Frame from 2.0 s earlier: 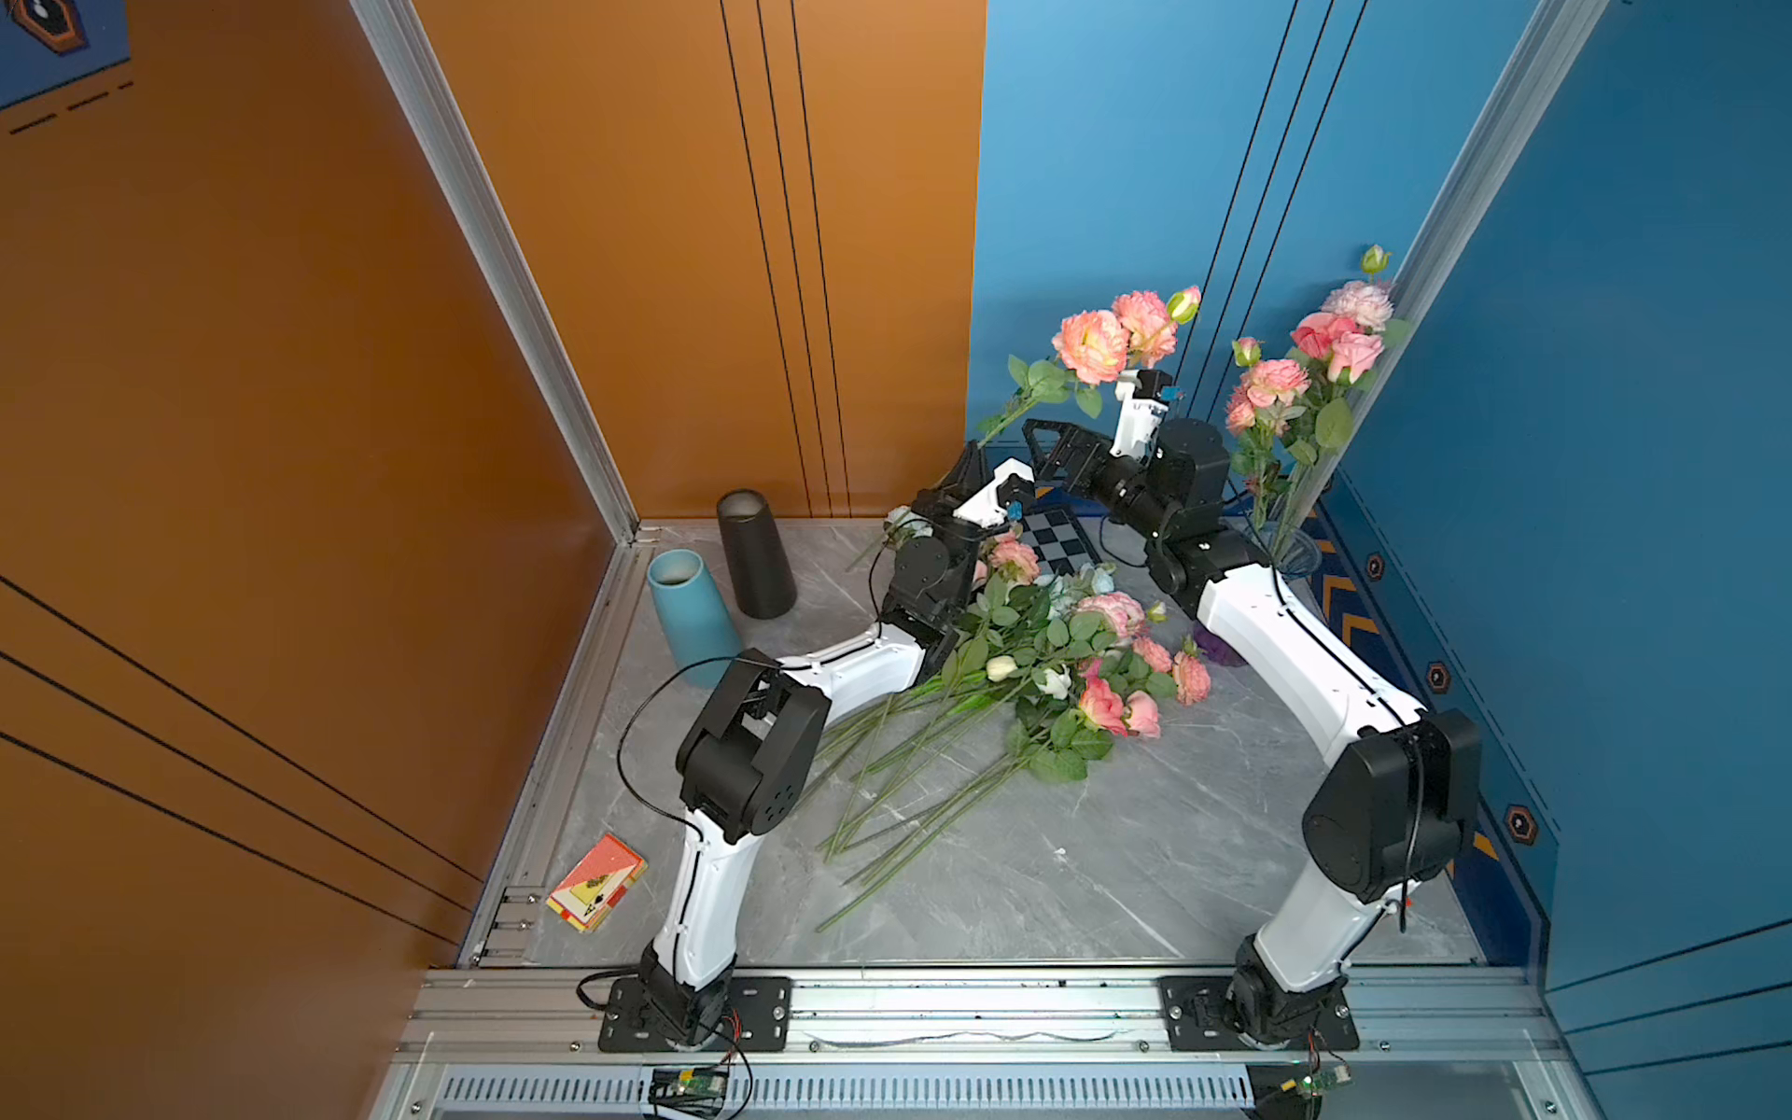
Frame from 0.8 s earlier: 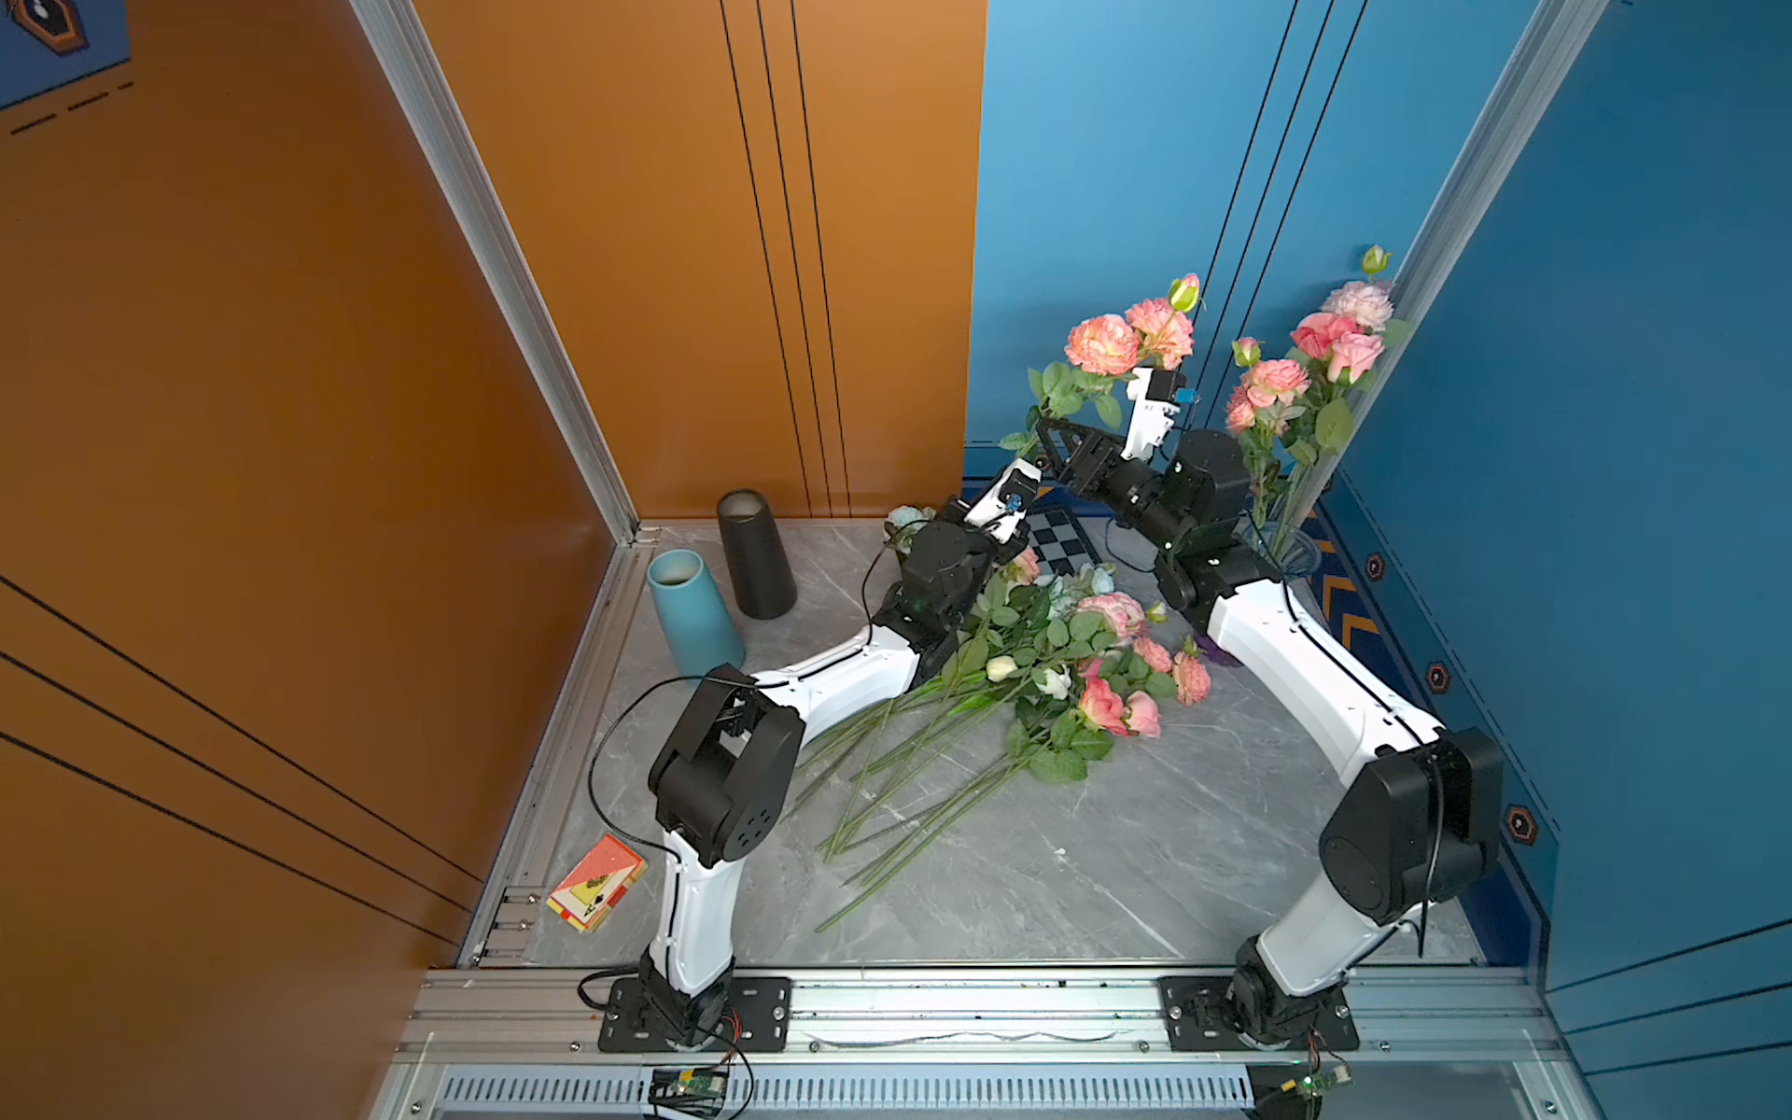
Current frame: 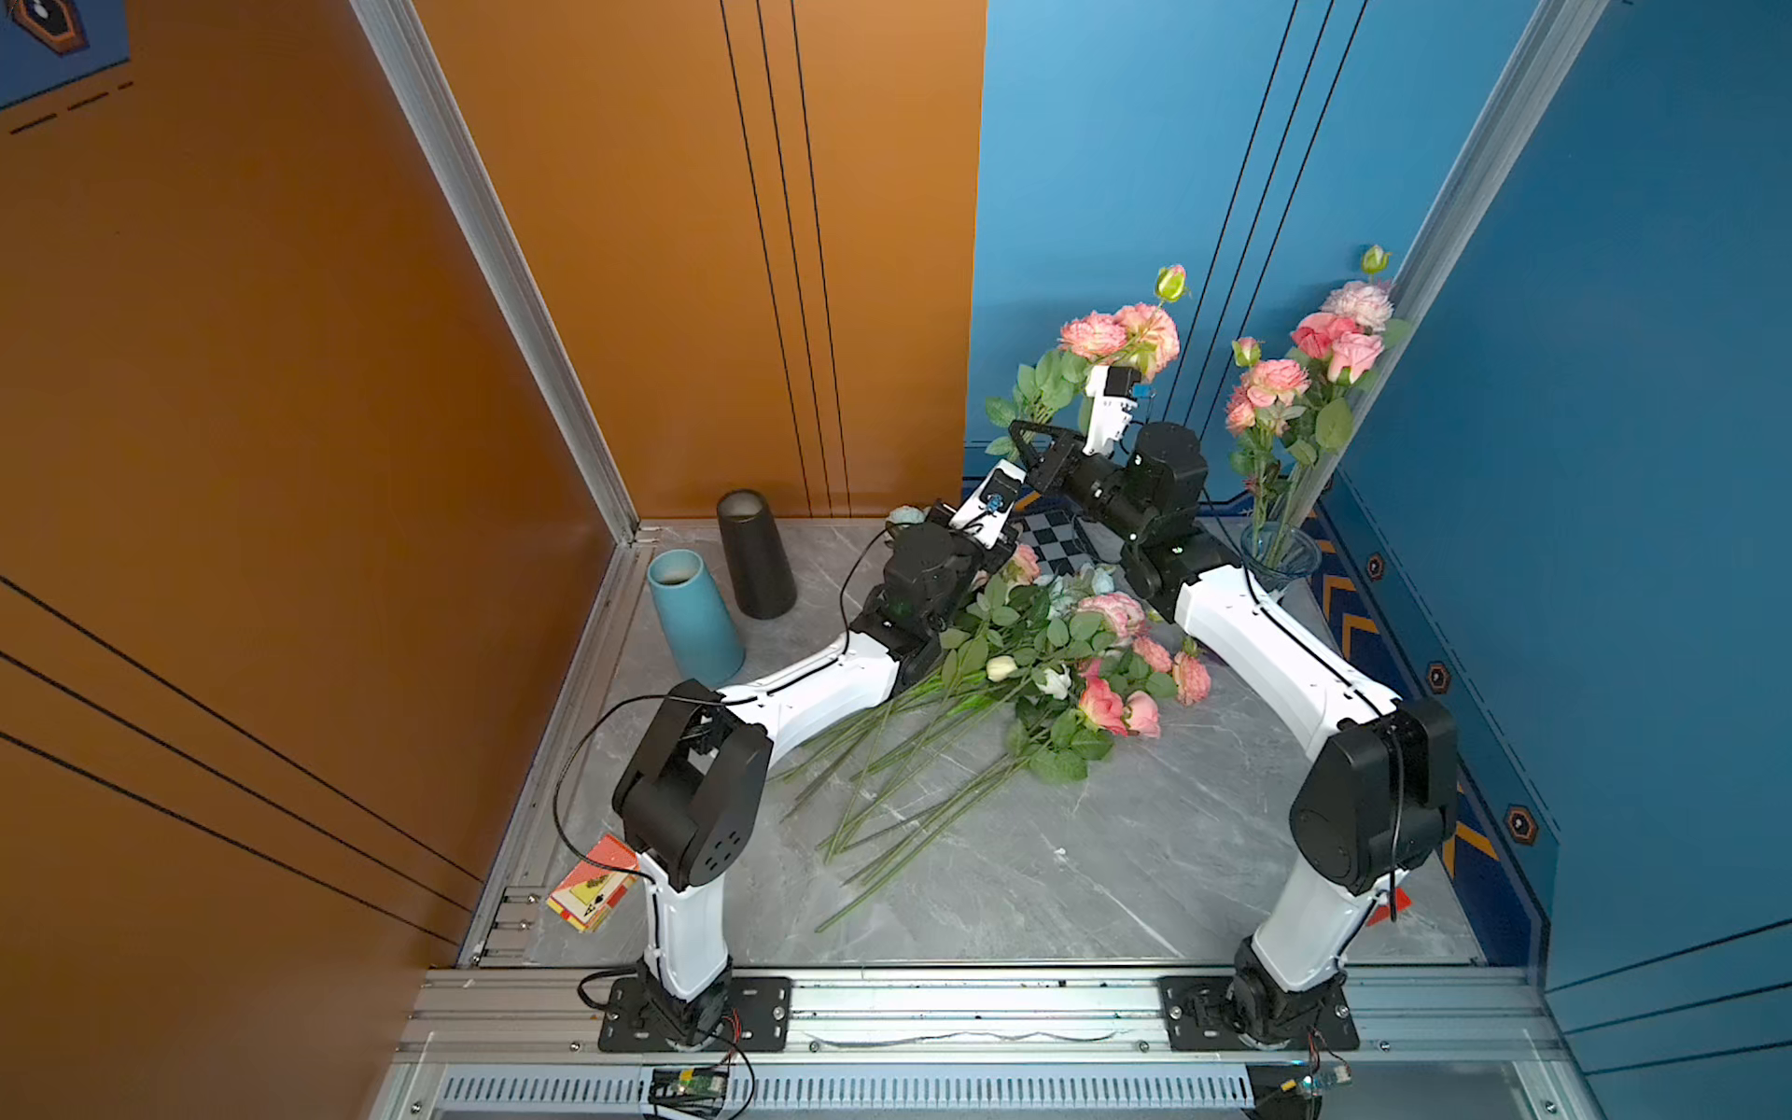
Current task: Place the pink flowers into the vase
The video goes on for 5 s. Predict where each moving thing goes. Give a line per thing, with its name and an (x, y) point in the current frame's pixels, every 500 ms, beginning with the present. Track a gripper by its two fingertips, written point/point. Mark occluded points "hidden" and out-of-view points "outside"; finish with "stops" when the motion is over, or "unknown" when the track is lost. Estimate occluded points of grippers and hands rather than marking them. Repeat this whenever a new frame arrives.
pink flower stem with yellow-green bud: (1064, 392) (1042, 372) (992, 342) (954, 316) (941, 313) (949, 308) (946, 311) (934, 321) (902, 347) (857, 384) (844, 403)
robot's left gripper: (999, 476)/(1003, 479) (902, 446)/(977, 485) (799, 500)/(879, 529) (737, 568)/(816, 575) (726, 611)/(802, 606) (721, 627)/(795, 619) (719, 633)/(793, 624) (719, 633)/(793, 623) stops
robot's right gripper: (1014, 426)/(1017, 426) (999, 392)/(1002, 393) (962, 315)/(965, 315) (905, 315)/(908, 315) (887, 314)/(890, 313) (905, 285)/(909, 285) (885, 318)/(888, 318) (877, 322)/(880, 321) (836, 371)/(839, 370) (809, 395)/(812, 394) (797, 413)/(801, 412)

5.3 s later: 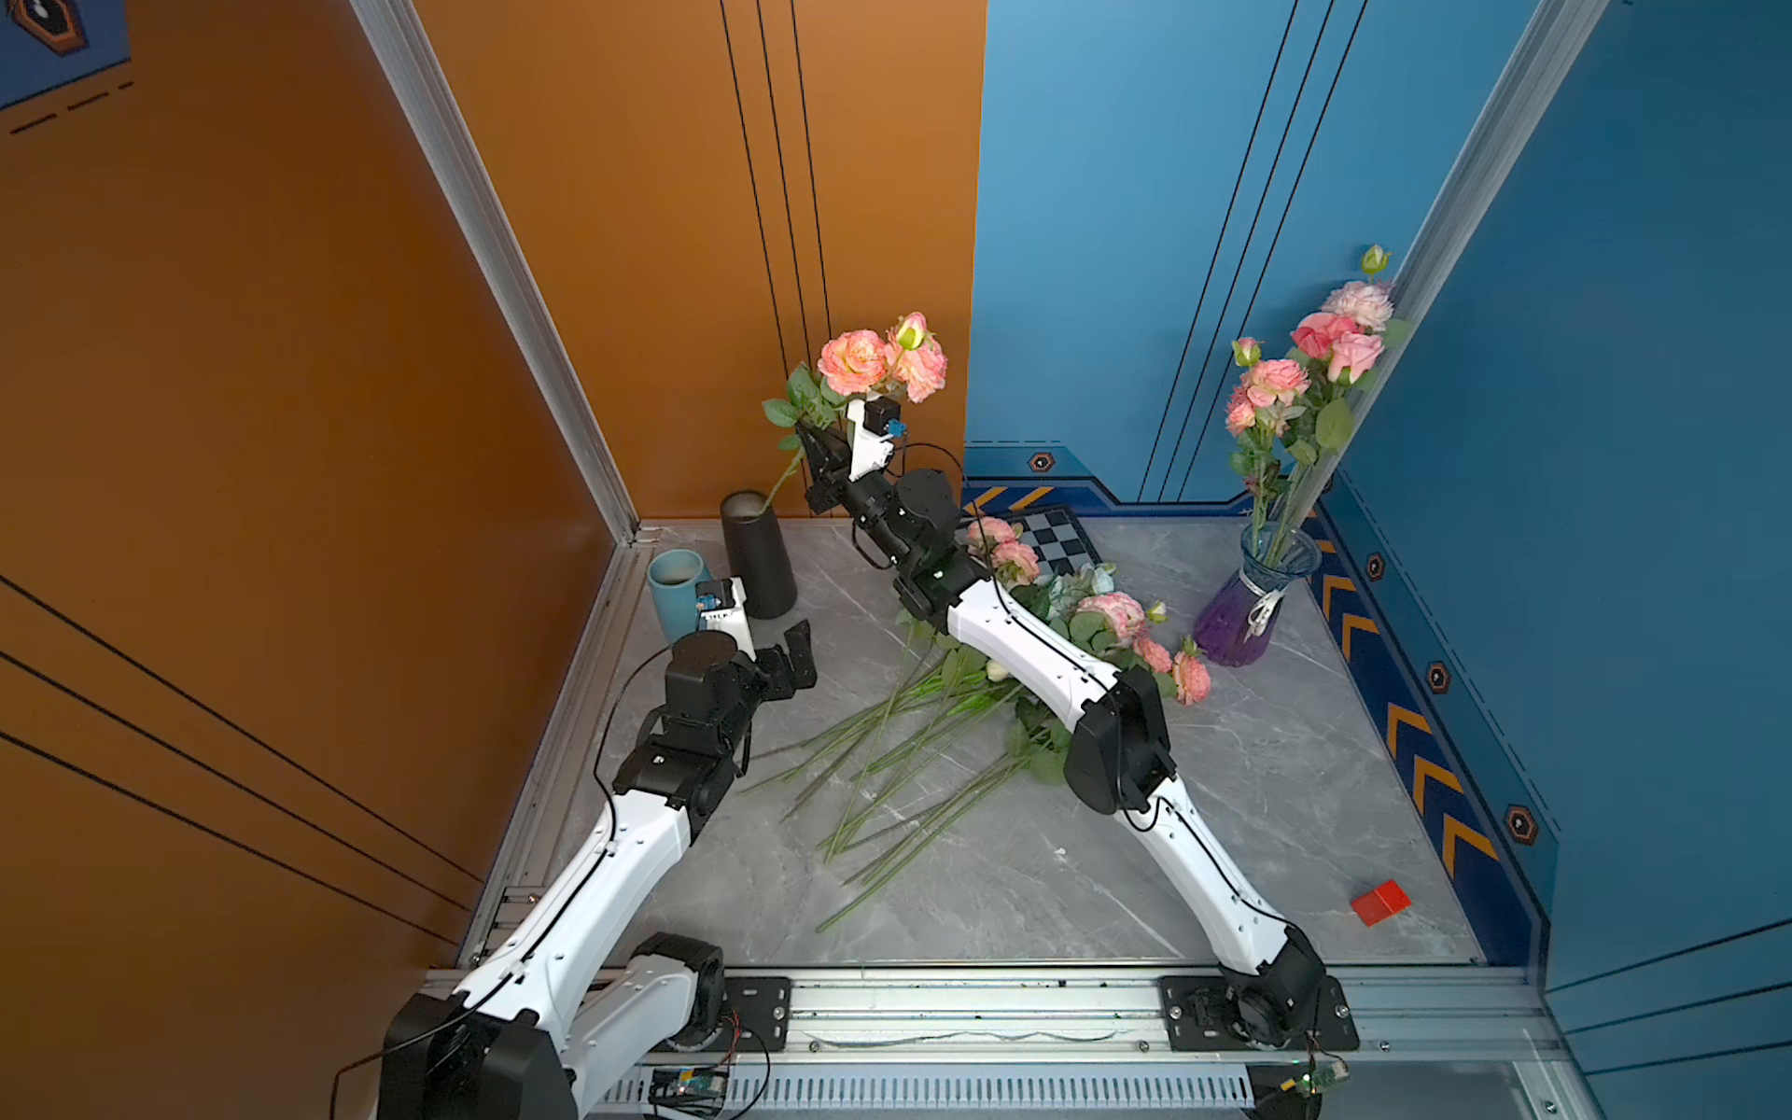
robot's left gripper: (735, 634)/(807, 626) (740, 634)/(812, 627) (742, 634)/(814, 628) (743, 634)/(814, 628) (739, 633)/(810, 627) (725, 633)/(796, 623) (734, 533)/(815, 546) (702, 439)/(783, 458) (700, 416)/(785, 439) (682, 389)/(767, 409) (695, 372)/(773, 386)
robot's right gripper: (799, 422)/(802, 421) (794, 430)/(797, 429) (790, 429)/(802, 424) (789, 430)/(806, 424) (781, 467)/(833, 452) (834, 447)/(898, 432) (883, 460)/(950, 449) (921, 475)/(989, 466) (935, 499)/(1002, 491) (979, 520)/(1043, 524) (962, 576)/(1022, 583)

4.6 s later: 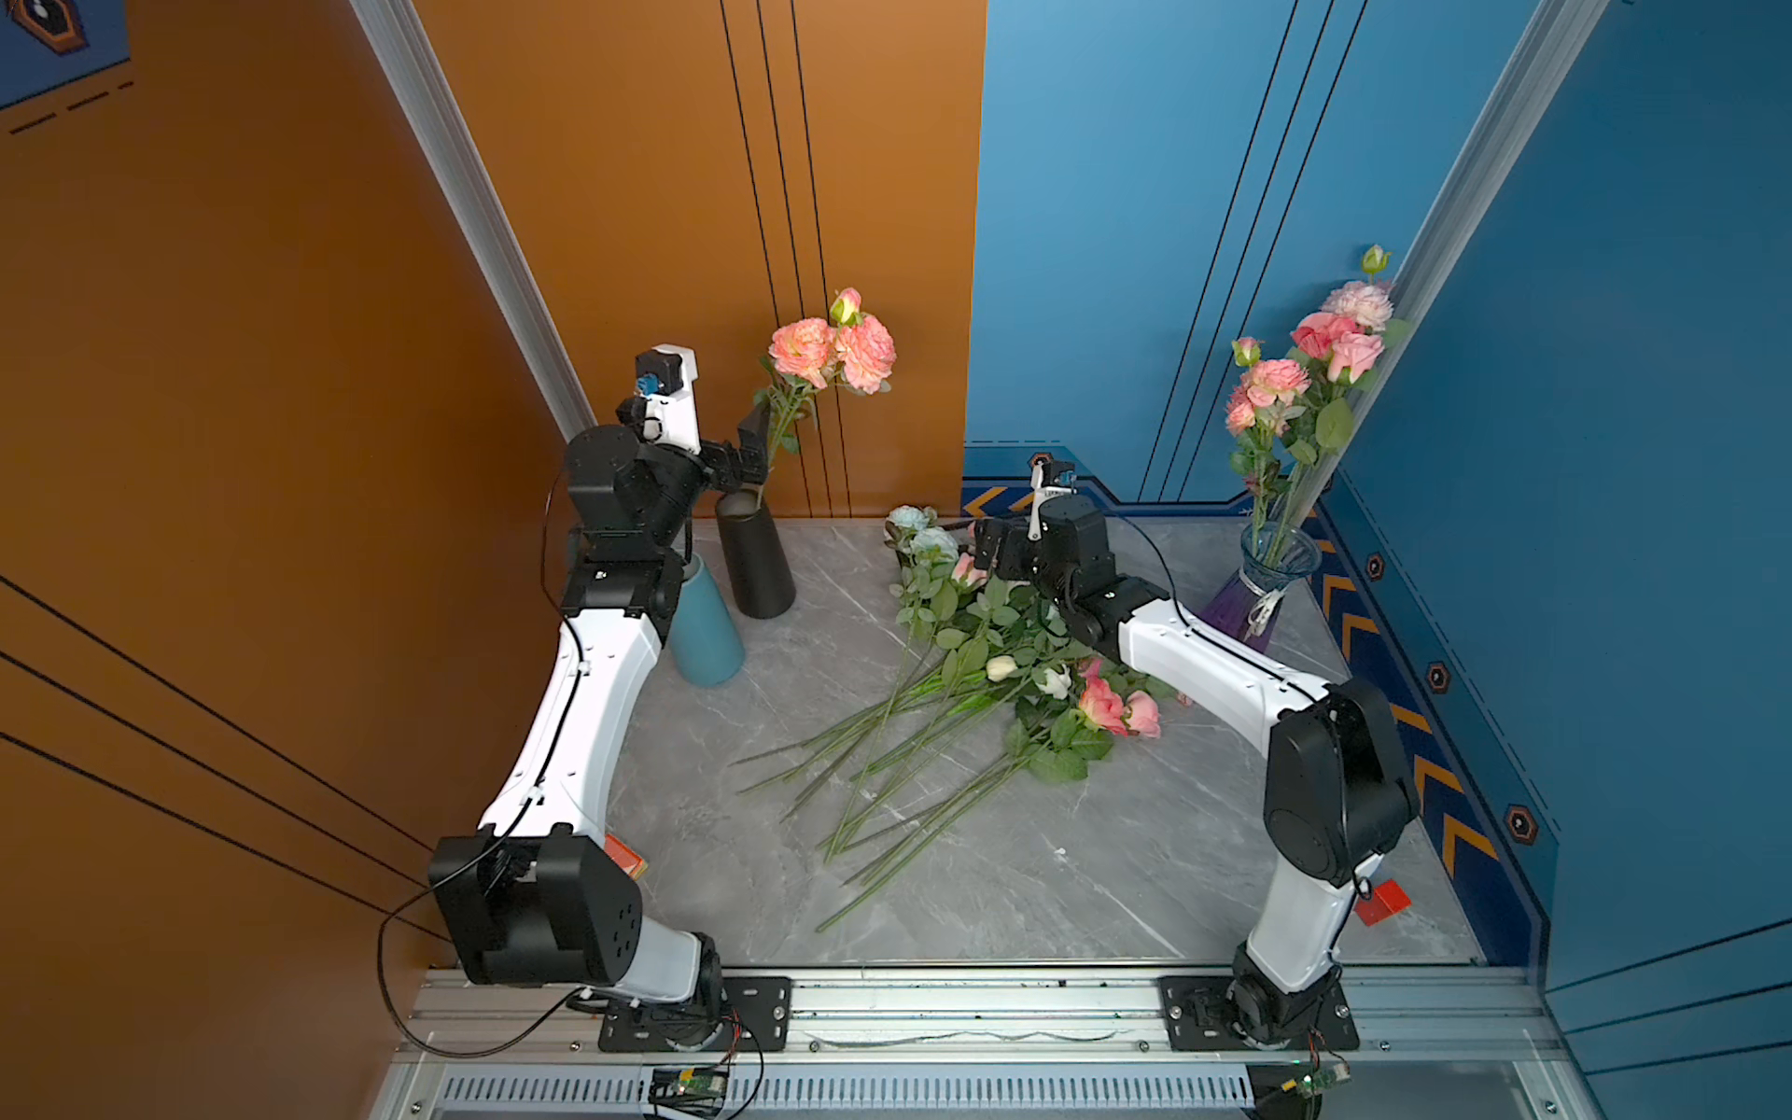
pink flower stem with pink bud: (952, 644) (952, 644) (952, 644) (949, 642) (951, 623) (968, 583) (981, 545) (981, 500) (979, 491) stops
robot's left gripper: (684, 384)/(766, 403) (697, 366)/(774, 379) (712, 375)/(787, 390) (764, 415)/(834, 437) (801, 445)/(869, 471) (841, 482)/(905, 514) (892, 535)/(951, 569) (919, 560)/(971, 591) (933, 556)/(981, 584) (954, 518)/(992, 539) (969, 513)/(992, 526)
robot's right gripper: (976, 526)/(1040, 531) (961, 582)/(1020, 588) (956, 594)/(1014, 603) (957, 607)/(993, 615) (972, 609)/(980, 610) (984, 593)/(987, 594) (1005, 500)/(1008, 501) (995, 469)/(998, 469) (983, 478)/(986, 478) stops

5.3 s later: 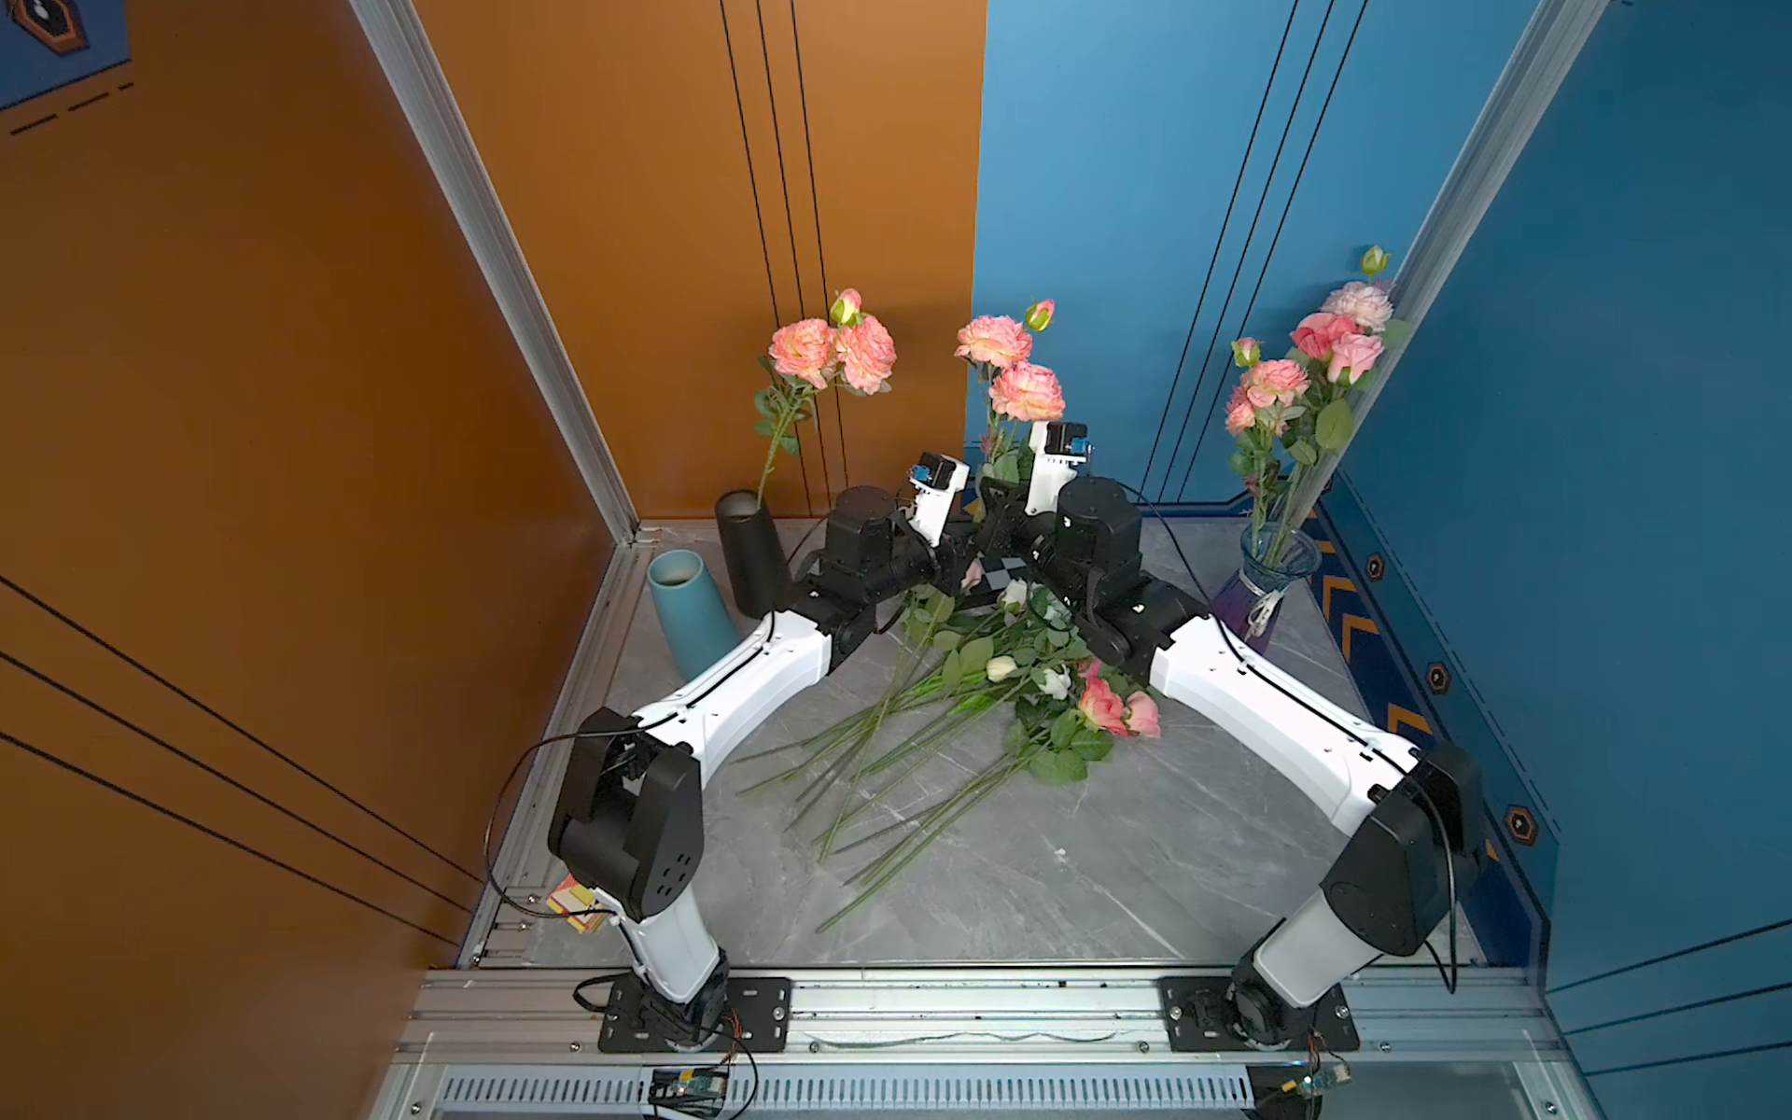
pink flower stem with pink bud: (986, 479) (968, 447) (984, 417) (997, 403) (1005, 403) (983, 414) (997, 417) (988, 400) (927, 372) (650, 283) (596, 246)
robot's left gripper: (981, 520)/(991, 526) (964, 508)/(969, 510) (992, 467)/(997, 469) (1004, 467)/(1009, 470) (987, 446)/(1025, 464) (986, 411)/(1020, 425) (1010, 426)/(1015, 428) (1004, 412)/(1009, 416) (929, 392)/(936, 396) (693, 324)/(701, 324) (638, 265)/(645, 264)
robot's right gripper: (982, 484)/(985, 484) (1035, 477)/(1073, 481) (967, 585)/(1013, 577) (955, 574)/(976, 570) (967, 567)/(970, 566) (963, 580)/(966, 579) (966, 584)/(969, 583) (952, 586)/(1014, 569) (974, 597)/(1039, 582) stops

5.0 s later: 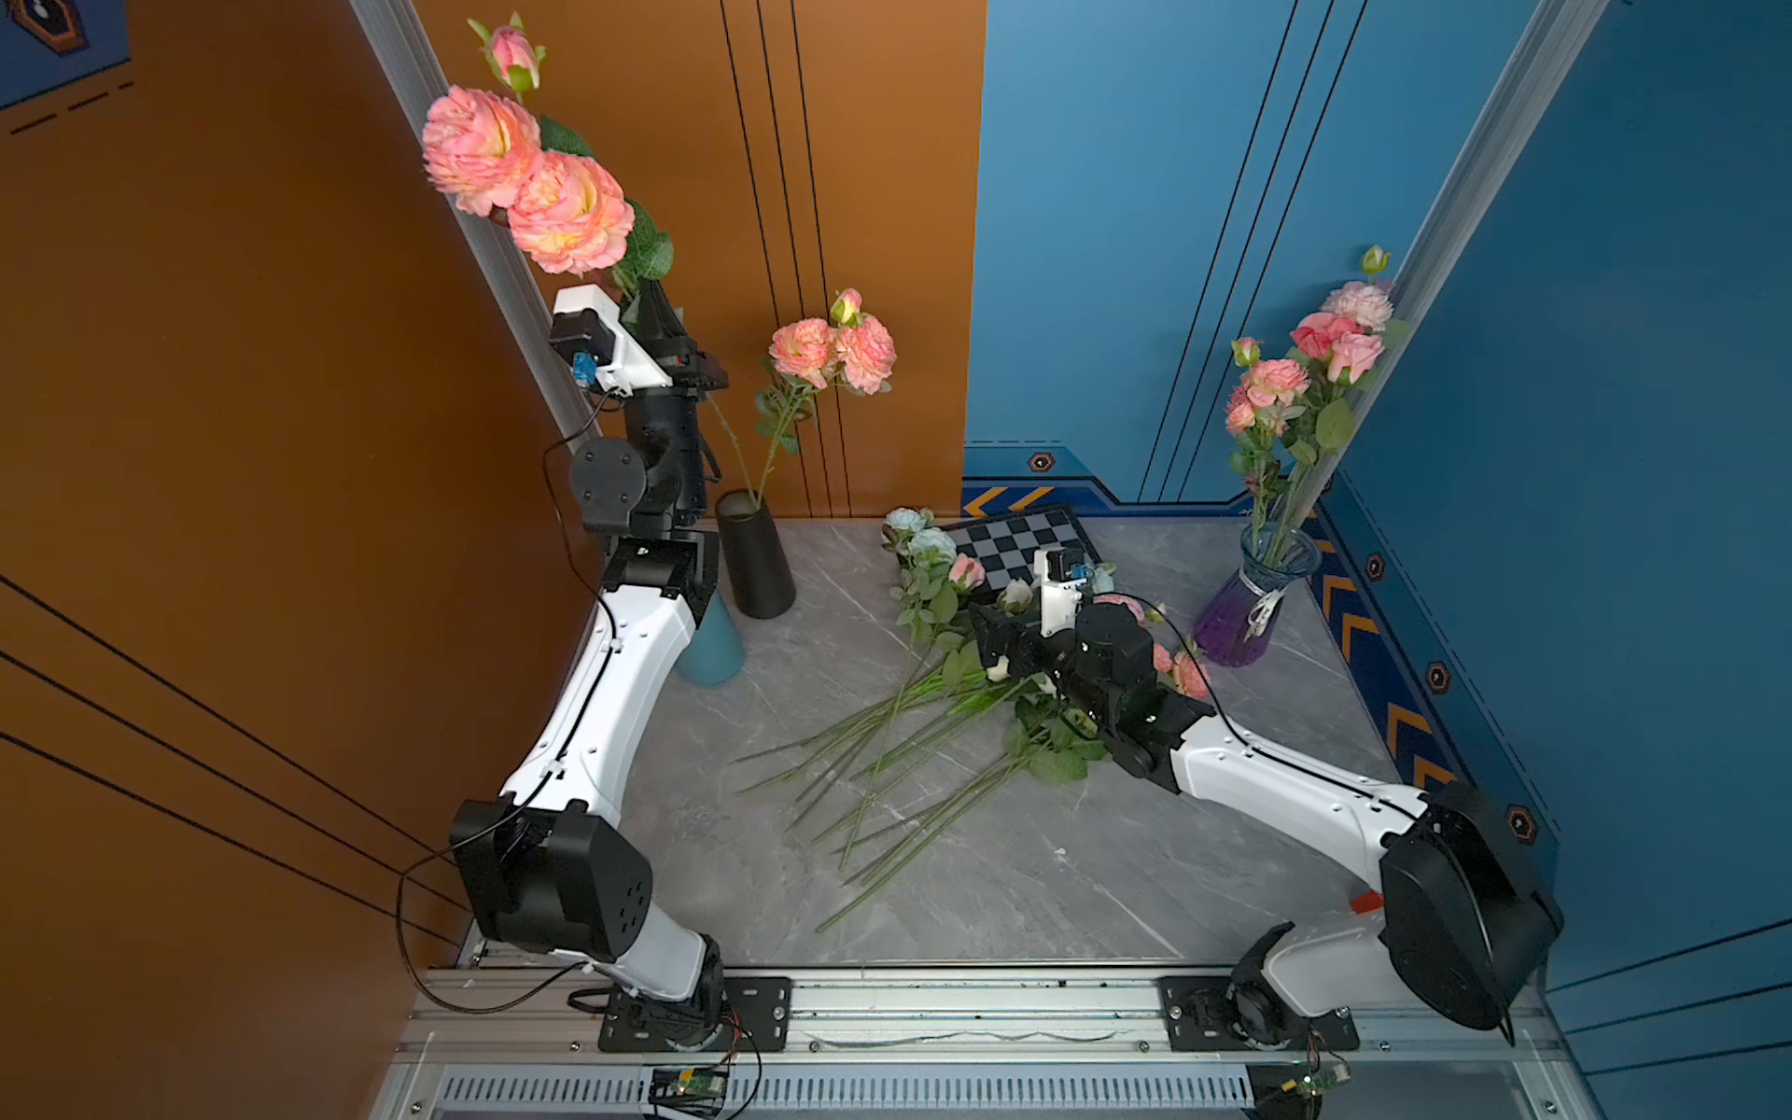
pink flower stem with pink bud: (596, 246) (605, 249) (619, 266) (621, 268) (622, 275) (638, 267) (648, 269) (655, 276) (669, 305) (676, 350) (672, 384)
robot's left gripper: (638, 265)/(645, 264) (639, 267)/(647, 266) (650, 285)/(657, 284) (646, 286)/(662, 283) (651, 282)/(669, 279) (670, 284)/(684, 282) (678, 287)/(691, 285) (687, 292)/(700, 289) (701, 316)/(714, 313) (705, 357)/(722, 354) (696, 379)/(720, 373)

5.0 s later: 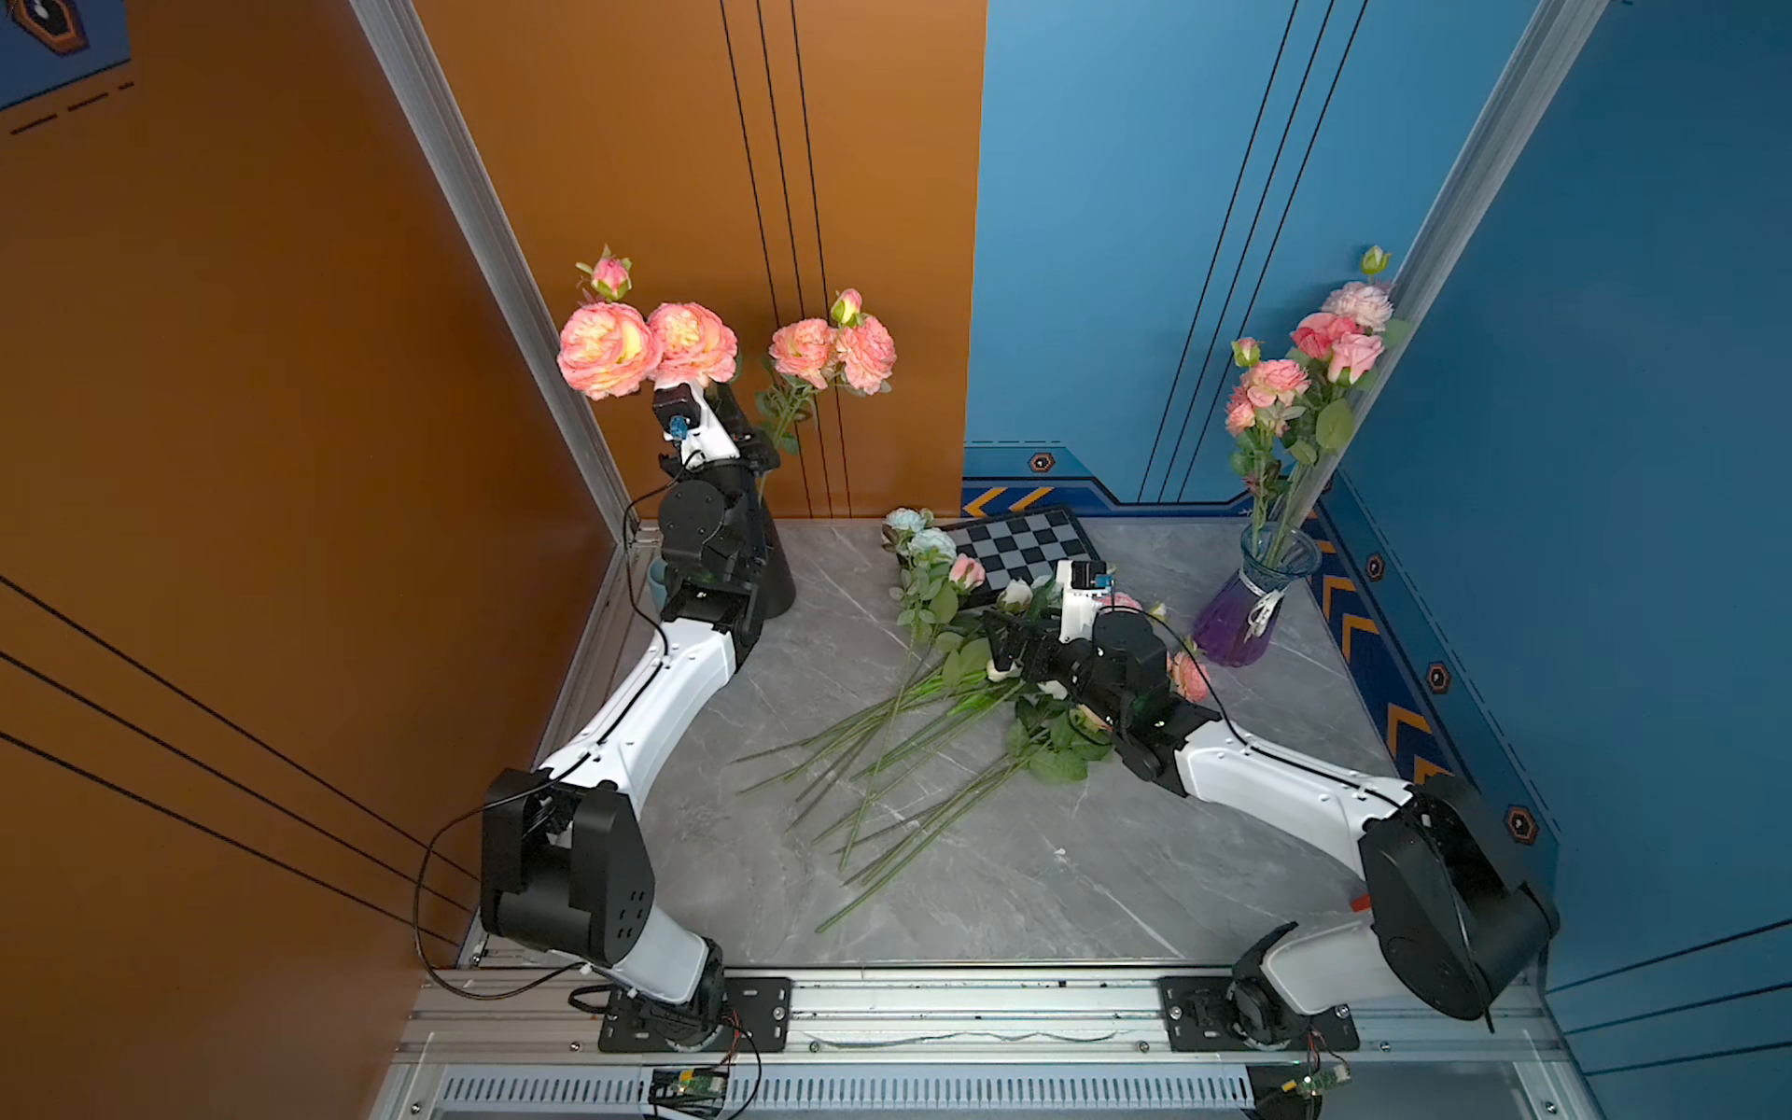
pink flower stem with pink bud: (672, 384) (669, 420) (672, 442) (676, 450) (680, 458) (683, 467) (681, 480) (695, 486) (719, 489) (743, 492) (742, 498)
robot's left gripper: (696, 379)/(720, 373) (678, 392)/(734, 379) (675, 414)/(746, 396) (675, 416)/(750, 397) (692, 433)/(765, 416) (700, 446)/(779, 431) (704, 464)/(781, 449) (709, 485)/(784, 472) (716, 509)/(789, 497) (738, 537)/(811, 528) (743, 550)/(816, 542)

